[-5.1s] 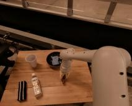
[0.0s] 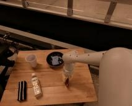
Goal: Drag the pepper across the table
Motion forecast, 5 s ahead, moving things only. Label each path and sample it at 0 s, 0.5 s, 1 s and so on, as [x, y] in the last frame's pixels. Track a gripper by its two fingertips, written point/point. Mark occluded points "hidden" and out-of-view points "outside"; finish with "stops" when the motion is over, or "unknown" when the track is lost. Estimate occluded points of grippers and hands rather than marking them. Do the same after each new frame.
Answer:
small red pepper: [67, 83] [67, 83] [68, 83] [68, 83] [68, 83] [69, 83] [69, 83] [70, 82] [70, 82] stops
robot's right gripper: [66, 81]/[67, 81] [67, 81]/[67, 81] [67, 81]/[68, 81] [67, 81]/[68, 81] [68, 81]/[68, 81] [68, 81]/[69, 80] [68, 81]/[69, 80] [69, 80]/[69, 80] stops

